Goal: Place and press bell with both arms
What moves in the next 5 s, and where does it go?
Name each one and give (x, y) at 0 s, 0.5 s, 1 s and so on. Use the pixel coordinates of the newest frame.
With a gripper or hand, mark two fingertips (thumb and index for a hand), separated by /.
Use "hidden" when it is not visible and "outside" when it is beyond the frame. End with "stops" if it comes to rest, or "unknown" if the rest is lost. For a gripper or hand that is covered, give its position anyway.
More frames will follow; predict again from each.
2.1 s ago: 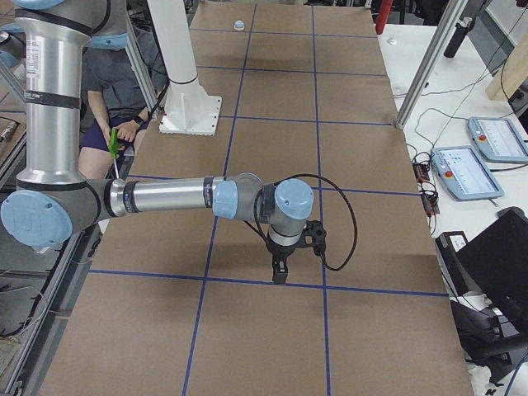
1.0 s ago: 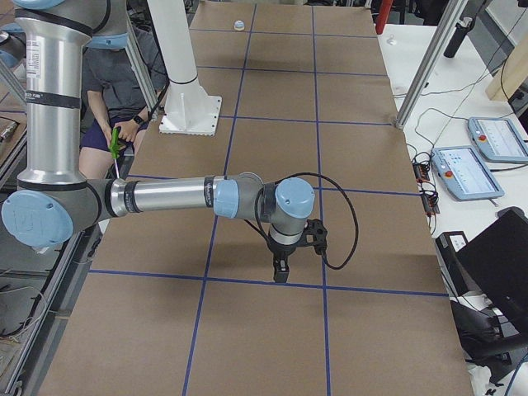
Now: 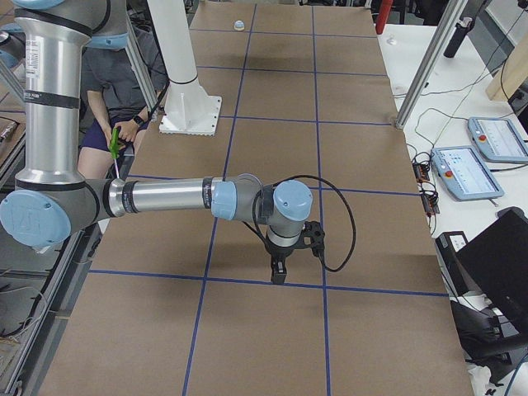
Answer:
robot's left gripper: outside/(299, 4) (294, 16)/(286, 23) (269, 21)/(263, 26) (249, 18)/(244, 23) (242, 21)/(238, 28) (239, 18)/(234, 25) stops

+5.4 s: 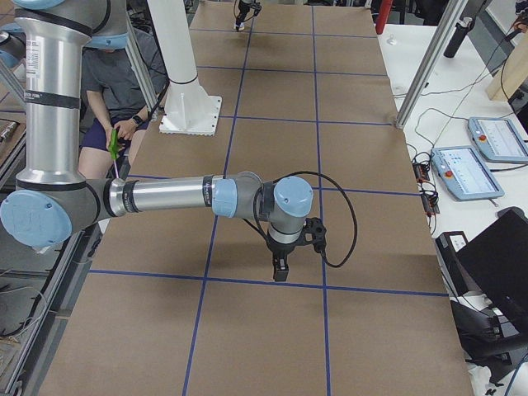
small blue and white bell: (239, 26) (241, 29) (245, 32) (261, 41) (277, 51) (288, 63) (289, 82) (290, 101) (290, 116) stops
robot's left gripper: (236, 22)/(233, 26) (236, 24)/(232, 27) (242, 30)/(238, 34) (257, 40)/(253, 44) (274, 49)/(271, 54) (289, 62)/(287, 68) (292, 89)/(291, 96) (287, 108)/(286, 116) (286, 113)/(285, 122) stops

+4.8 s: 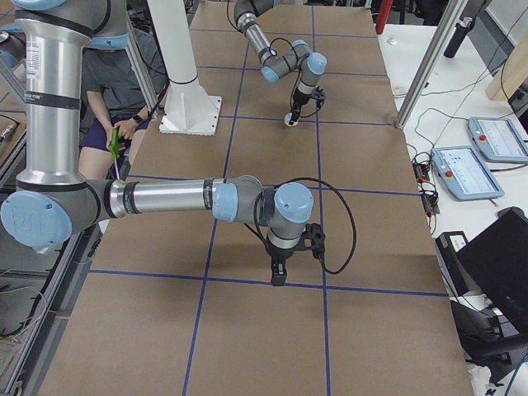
robot's left gripper: (287, 113)/(285, 124) (293, 107)/(291, 118) (295, 84)/(291, 93) (292, 51)/(285, 57) (299, 24)/(291, 31) (297, 3)/(292, 12) outside outside stops
robot's right gripper: (273, 252)/(275, 281) (273, 251)/(276, 280) (274, 252)/(277, 281) (282, 250)/(287, 278) (310, 233)/(320, 259) (313, 220)/(323, 246) (318, 186)/(330, 208) (316, 143)/(323, 163) (301, 120)/(305, 137) (294, 109)/(295, 123) (290, 113)/(290, 114)

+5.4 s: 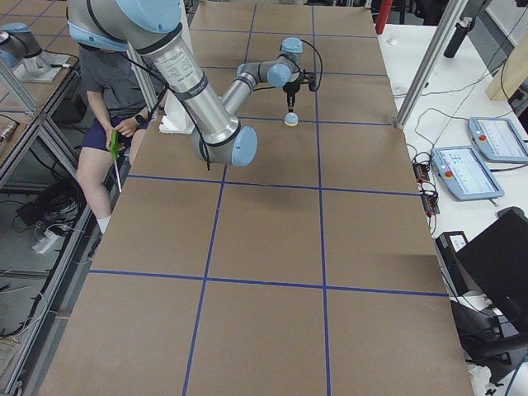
human hand on the right: (114, 129)/(119, 134) (114, 129)/(119, 134) (114, 129)/(119, 135) (113, 130)/(118, 135) (111, 129)/(117, 134) (105, 116)/(107, 121) (99, 103)/(98, 108) (96, 95)/(92, 101) outside outside outside
robot's right gripper: (290, 112)/(290, 112) (292, 114)/(292, 114) (291, 116)/(291, 116) (290, 115)/(290, 115) (292, 111)/(292, 111) (302, 106)/(302, 108) (315, 114)/(316, 129) (328, 156)/(334, 175) (315, 218)/(324, 243) (285, 260)/(288, 288) (281, 270)/(283, 299)

